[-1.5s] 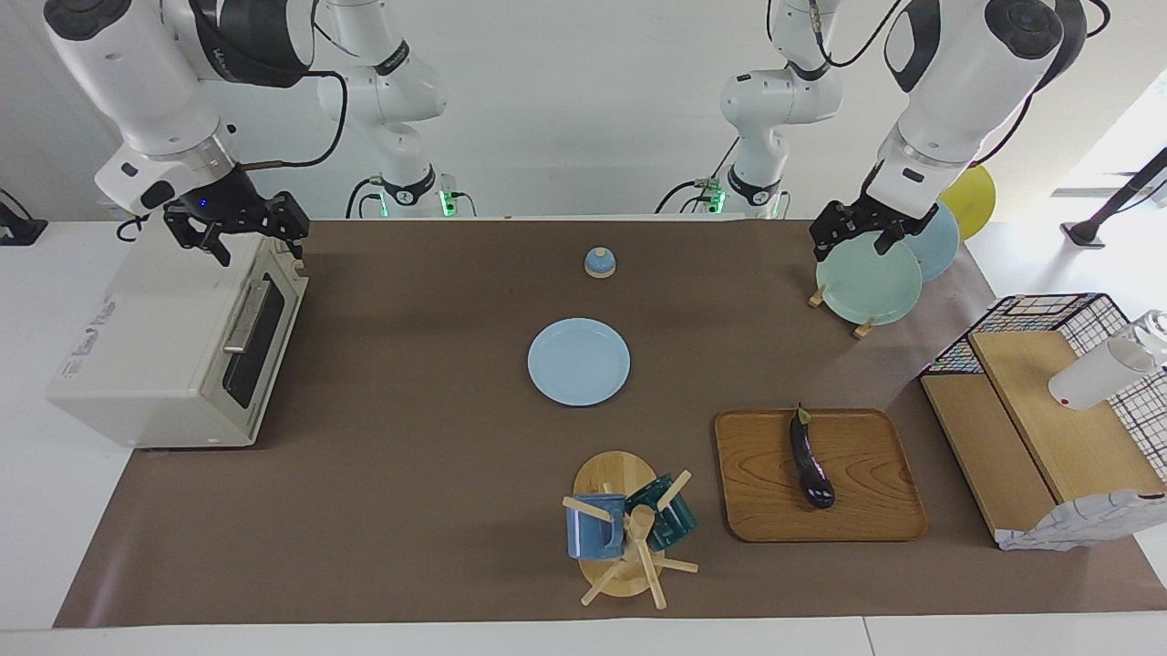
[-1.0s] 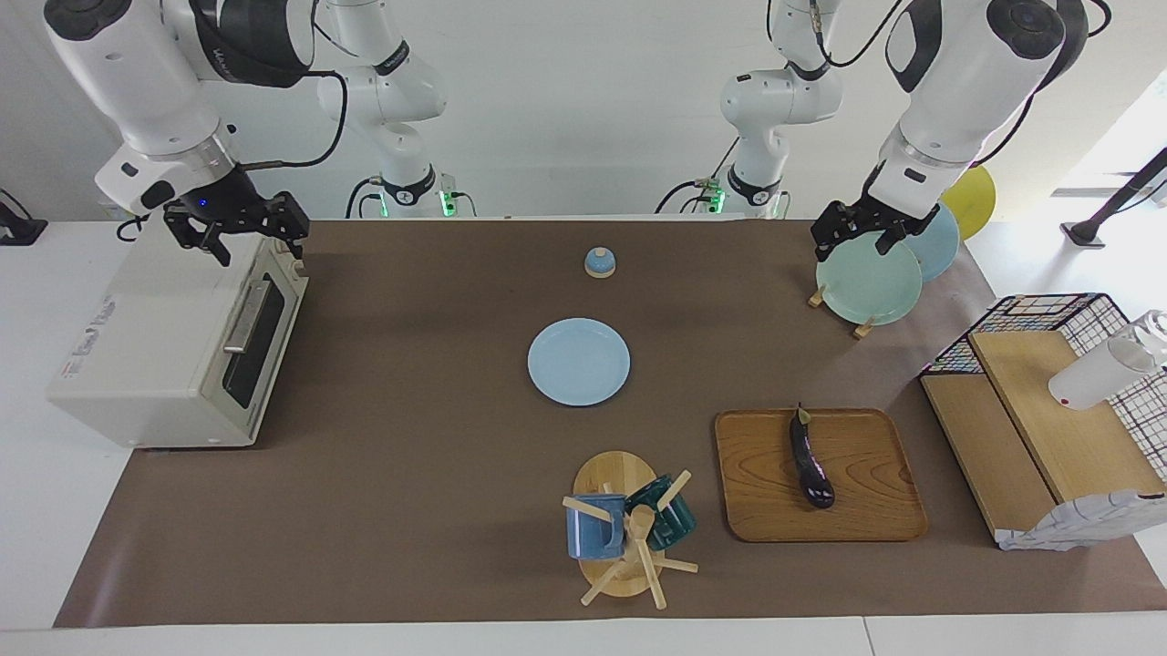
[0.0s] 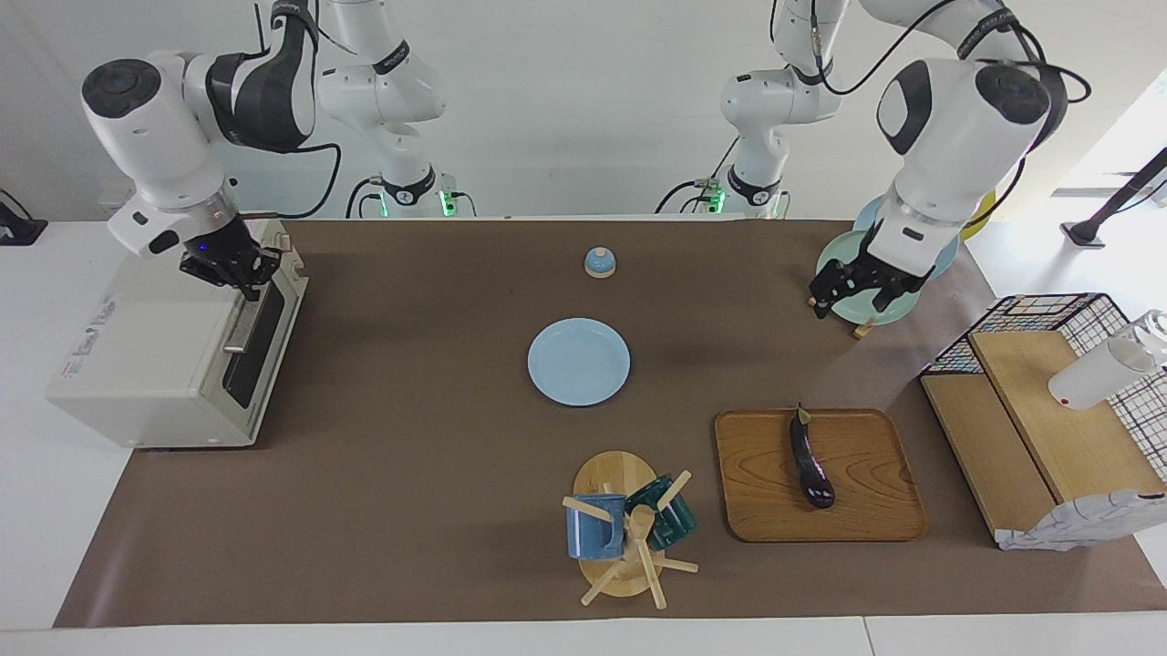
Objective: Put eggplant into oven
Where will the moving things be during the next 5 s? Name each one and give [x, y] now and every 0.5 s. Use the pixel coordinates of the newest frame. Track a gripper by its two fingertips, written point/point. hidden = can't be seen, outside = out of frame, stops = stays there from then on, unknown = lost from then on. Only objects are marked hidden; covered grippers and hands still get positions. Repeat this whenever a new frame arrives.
dark purple eggplant: [810, 461] [810, 461] [810, 461] [810, 461] [807, 462] [806, 448] [731, 370] [606, 336] [586, 343] [585, 349] [584, 356]
oven door with glass window: [259, 343] [264, 345] [268, 347] [288, 360] [306, 367] [317, 368] stops
robot's left gripper: [823, 317]/[877, 310] [786, 449]/[834, 443] [779, 466]/[830, 465] [779, 464]/[828, 464] [781, 464]/[819, 464] [795, 451]/[813, 451] [715, 372]/[733, 370] [591, 344]/[608, 343] [575, 354]/[591, 353] [568, 355]/[601, 353] [664, 342]/[715, 336]
robot's right gripper: [251, 298]/[252, 298] [242, 311]/[242, 311] [262, 315]/[262, 315] [340, 348]/[341, 348] [360, 363]/[361, 363] [373, 367]/[373, 367] [386, 368]/[386, 368] [376, 370]/[396, 368] [376, 371]/[400, 369] [375, 371]/[402, 368] [423, 357]/[472, 354]

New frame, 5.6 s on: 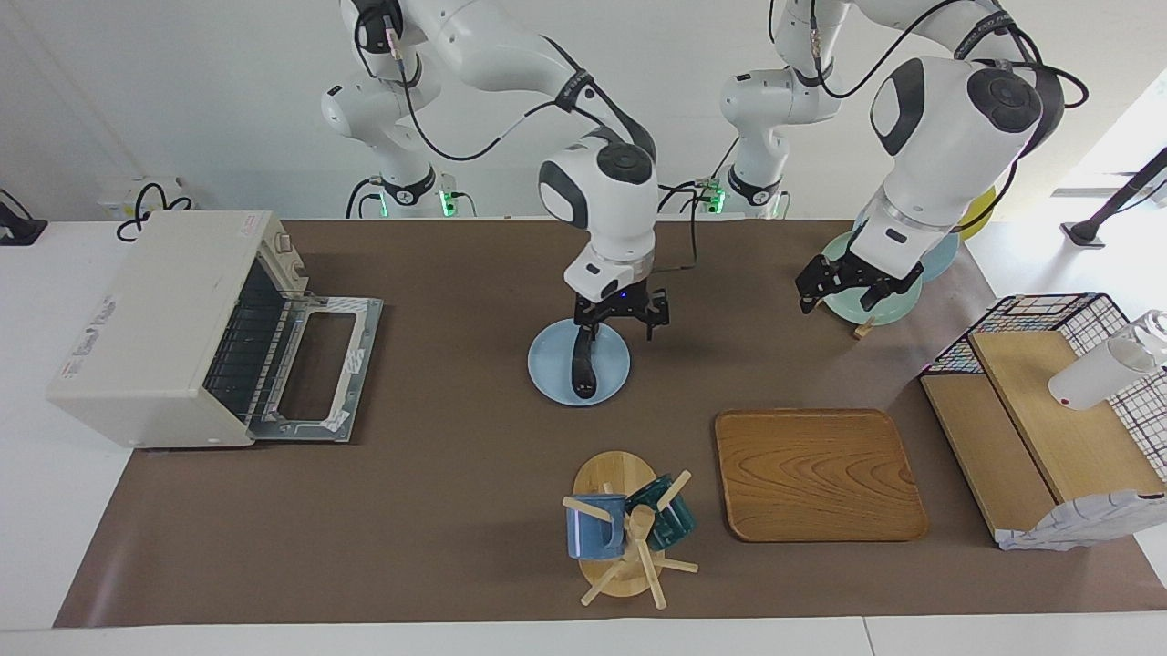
dark purple eggplant: [583, 357] [583, 357] [583, 356] [580, 354] [533, 350] [407, 344] [274, 345] [236, 354] [243, 352] stops
light blue plate: [578, 361] [578, 361] [577, 360] [575, 359] [532, 354] [413, 343] [293, 339] [254, 347] stops
robot's left gripper: [809, 310]/[865, 307] [816, 274]/[872, 270] [833, 268]/[890, 264] [831, 270]/[890, 266] [825, 264]/[883, 260] [826, 263]/[884, 259] [830, 262]/[888, 261] [832, 262]/[891, 260] stops
robot's right gripper: [594, 339]/[645, 339] [608, 357]/[648, 357] [615, 359]/[633, 359] [623, 359]/[625, 359] [588, 349]/[590, 349] [457, 340]/[458, 340] [336, 326]/[337, 326] [301, 338]/[303, 338] [298, 337]/[314, 336] [333, 343]/[344, 342] [380, 369]/[381, 369]

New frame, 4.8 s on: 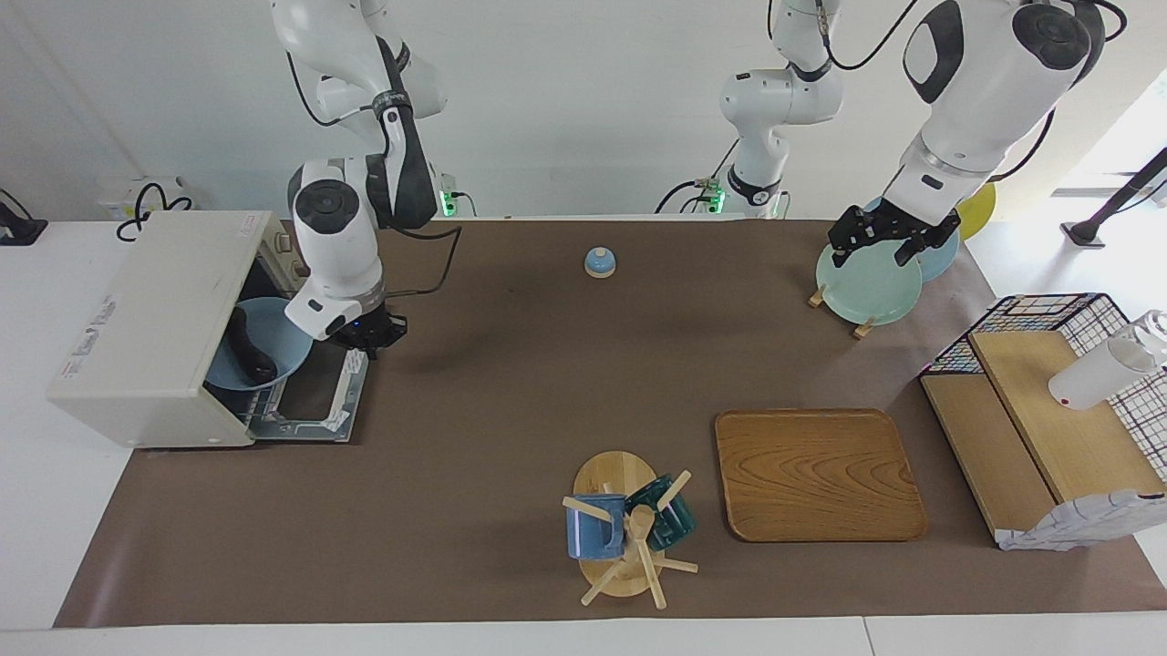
light blue plate: [257, 343] [257, 343] [257, 343] [254, 342] [236, 341] [224, 341] stops
oven door with glass window: [317, 368] [317, 368] [317, 368] [313, 367] [286, 356] [265, 347] stops
robot's right gripper: [371, 356]/[372, 356] [384, 372]/[385, 372] [377, 372]/[378, 372] [370, 373]/[371, 373] [327, 345]/[328, 345] [247, 321]/[248, 321] [250, 287]/[262, 286] [226, 249]/[288, 241] stops

